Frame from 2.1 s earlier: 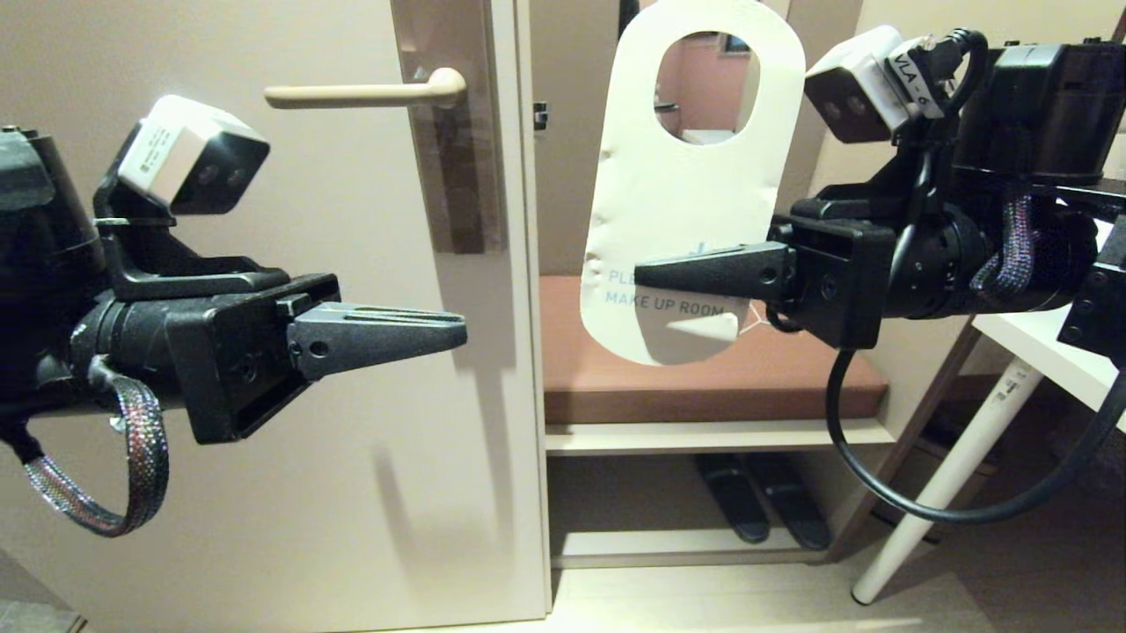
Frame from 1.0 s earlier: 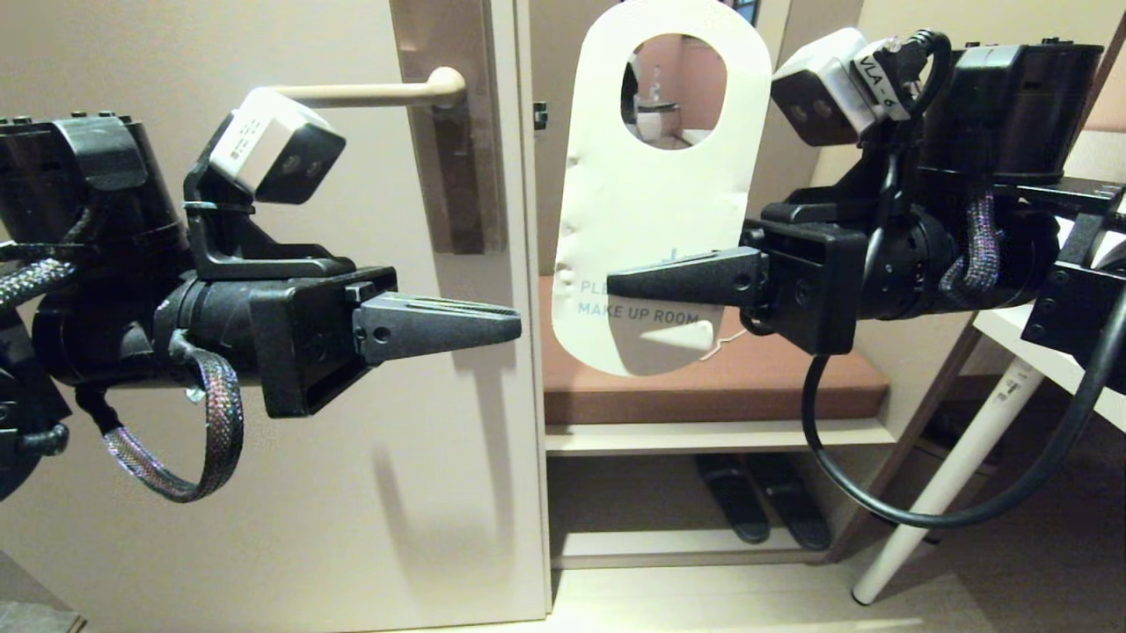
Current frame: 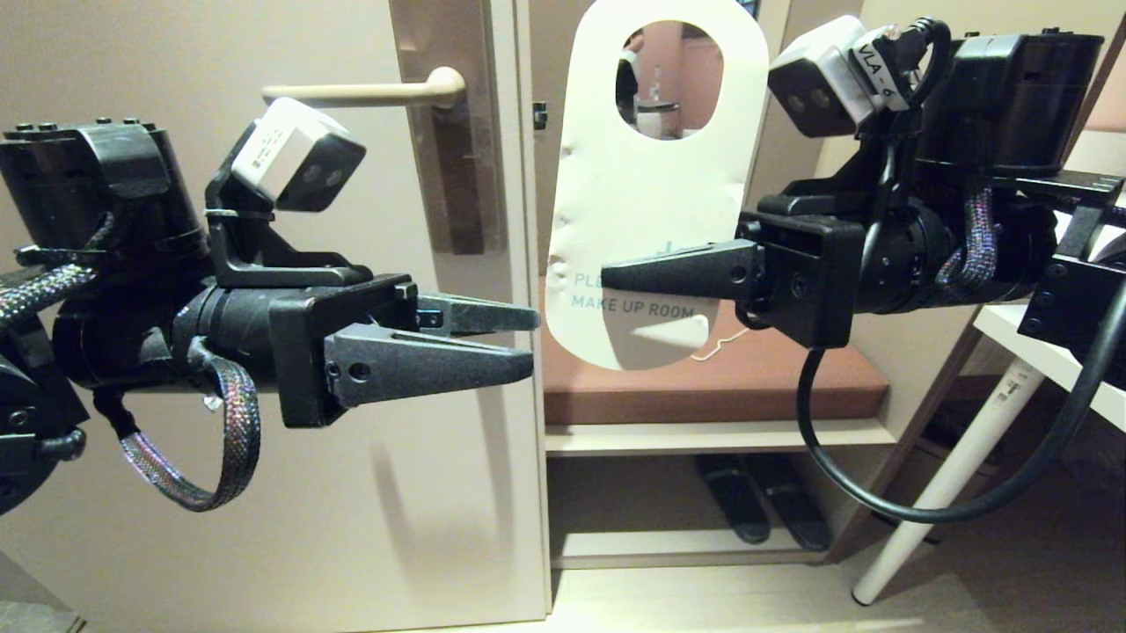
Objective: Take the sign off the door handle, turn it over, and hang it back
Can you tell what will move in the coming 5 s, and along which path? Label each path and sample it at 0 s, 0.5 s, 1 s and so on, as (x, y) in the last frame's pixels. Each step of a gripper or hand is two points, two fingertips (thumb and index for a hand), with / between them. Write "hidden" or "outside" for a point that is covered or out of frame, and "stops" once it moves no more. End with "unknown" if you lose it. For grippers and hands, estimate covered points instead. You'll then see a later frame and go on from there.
white and blue door hanger sign: (655, 178) (637, 177) (620, 175) (603, 173) (586, 171) (585, 169) (581, 171) (582, 172) (578, 173) stops
robot's left gripper: (535, 325)/(532, 366) (549, 331)/(548, 380) (560, 317)/(566, 364) (578, 307)/(598, 348) (579, 307)/(599, 349) (578, 308)/(599, 351) (582, 315)/(594, 341) (588, 326)/(588, 327) stops
robot's right gripper: (597, 269)/(597, 267) (575, 274)/(574, 273) (555, 267)/(555, 265) (529, 267)/(529, 265) (525, 271)/(525, 269) (525, 273)/(524, 272) (520, 269)/(520, 268) (517, 271)/(517, 270) (515, 276)/(515, 274) (515, 286)/(516, 264) (545, 259)/(548, 233)

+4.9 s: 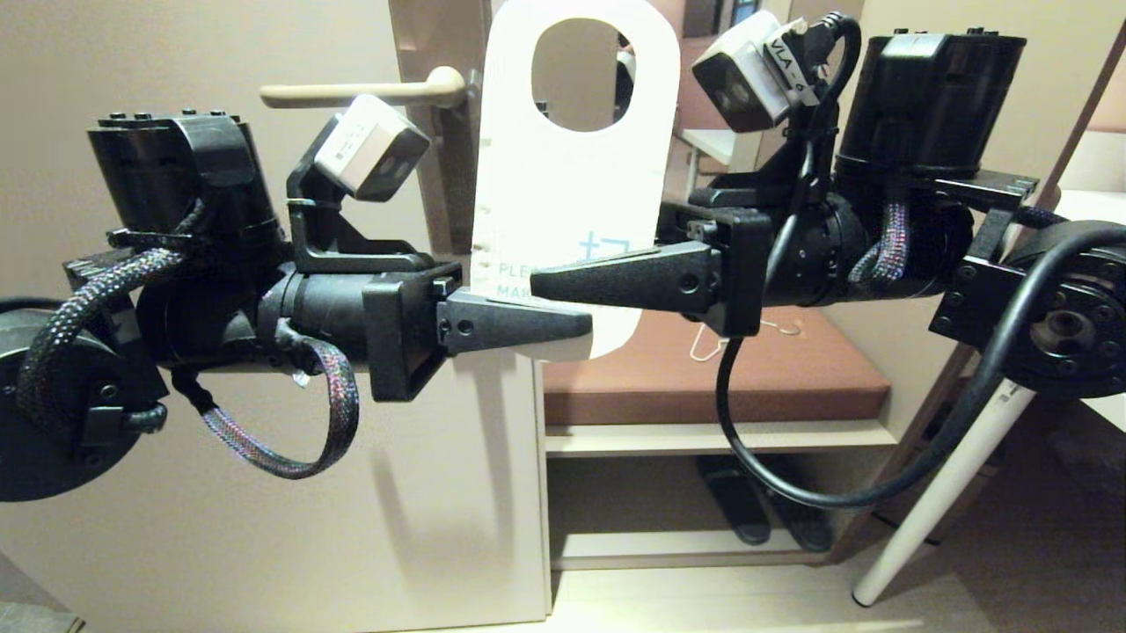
white and blue door hanger sign: (574, 172) (562, 169) (532, 175) (484, 175) (396, 187) (302, 208) (211, 233) (141, 278) (121, 258) (93, 217) (65, 176)
robot's left gripper: (587, 325)/(588, 326) (581, 321)/(582, 322) (552, 337)/(552, 339) (518, 344)/(518, 346) (447, 371)/(447, 373) (382, 403)/(380, 406) (337, 465)/(335, 470) (280, 514)/(277, 520) (271, 475)/(269, 480) (253, 434)/(252, 437) (187, 342)/(187, 343)
robot's right gripper: (525, 271)/(530, 242) (602, 233)/(596, 212) (710, 188)/(676, 174) (799, 174)/(770, 165) (834, 205)/(835, 204) (974, 307)/(976, 307) (1090, 475)/(1092, 475) outside outside stops

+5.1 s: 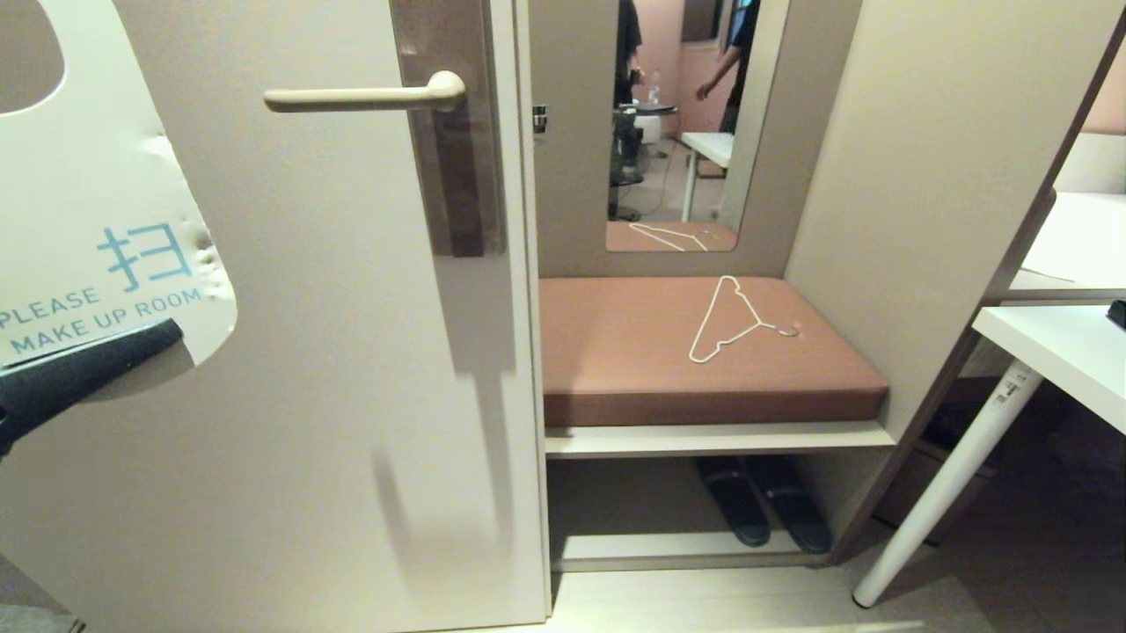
white and blue door hanger sign: (62, 171) (110, 158) (158, 136) (217, 152) (256, 164) (283, 158) (299, 153) (312, 144) (345, 144) (375, 145) (392, 154)
robot's left gripper: (180, 328)/(180, 330) (185, 292)/(188, 293) (207, 246)/(210, 247) (250, 251)/(252, 251) (277, 257)/(280, 258) (308, 249)/(311, 249) (340, 249)/(343, 249) (336, 247)/(338, 247) (363, 249)/(365, 249) (391, 247)/(394, 248) (424, 259)/(427, 259)

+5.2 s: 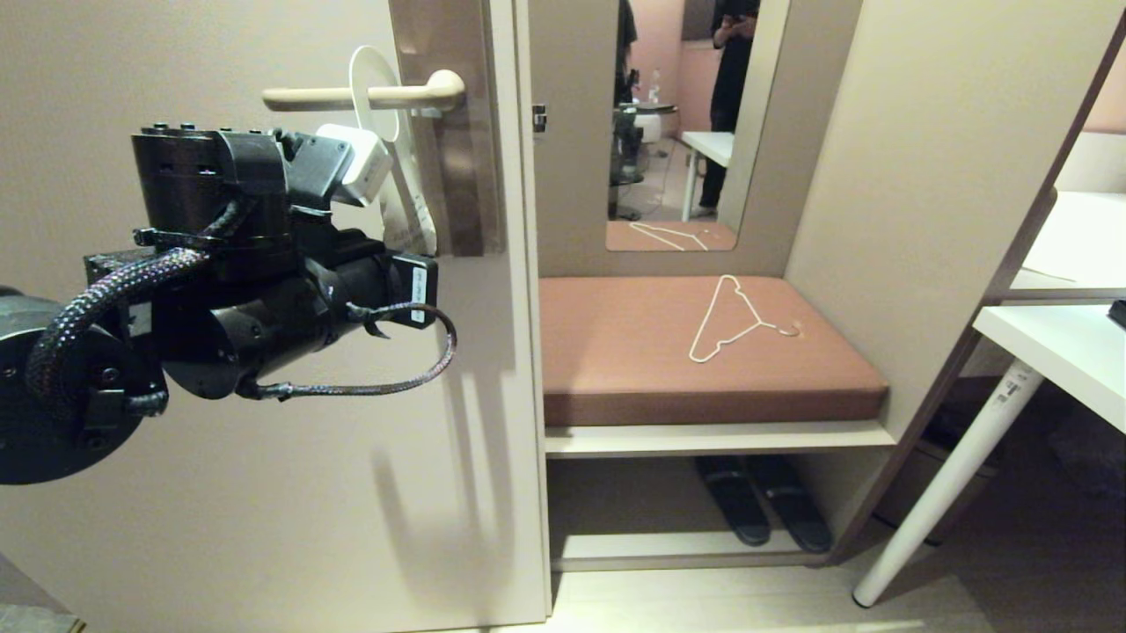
white and blue door hanger sign: (394, 158) (406, 160) (397, 170) (392, 174) (394, 174) (393, 174) (395, 174) (396, 174) (405, 173) (416, 173) (430, 171)
robot's left gripper: (426, 261)/(428, 261) (424, 260)/(427, 261) (418, 260)/(434, 264) (389, 255)/(457, 271) (332, 272)/(426, 295) (259, 265)/(368, 285) (285, 258)/(361, 271) (339, 221)/(341, 221) (368, 205)/(370, 205) (412, 200)/(414, 201) (426, 184)/(428, 184)

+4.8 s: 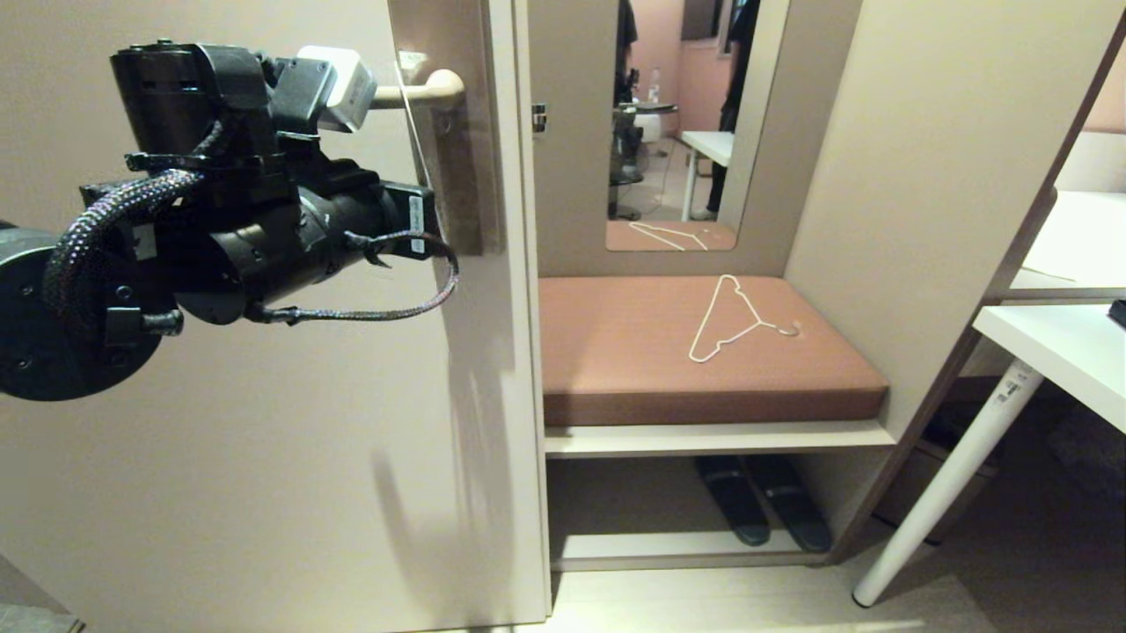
white and blue door hanger sign: (422, 172) (440, 169) (459, 166) (455, 167) stops
robot's left gripper: (422, 197)/(424, 197) (440, 170)/(442, 170) (464, 176)/(467, 177) (445, 182)/(448, 182) (441, 148)/(443, 148) (451, 157)/(454, 158) (458, 165)/(461, 165) (430, 172)/(432, 173) (298, 265)/(301, 265) (189, 315)/(192, 315) (127, 489)/(130, 489)

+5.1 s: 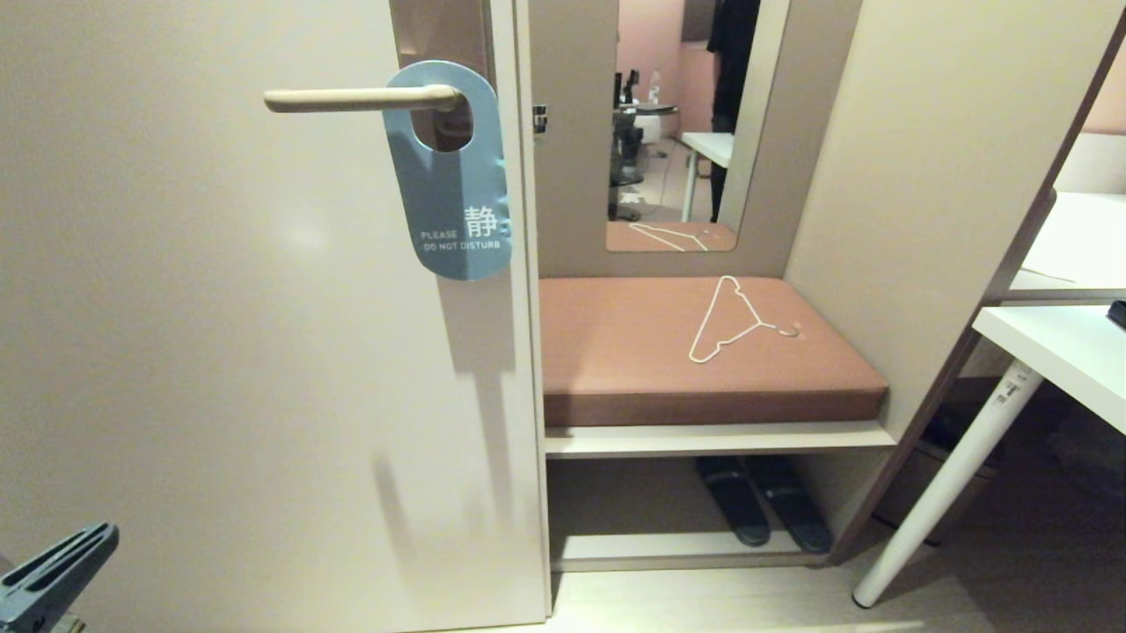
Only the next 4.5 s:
white and blue door hanger sign: (449, 171) (449, 171) (449, 171) (449, 171) (449, 171) (449, 171) (449, 171) (449, 171) (425, 172) (380, 163)
human hand: outside outside outside outside outside outside outside (586, 215)/(584, 185) (482, 196)/(483, 169) (391, 181)/(398, 161)
robot's left gripper: (104, 533)/(106, 534) outside outside outside stops

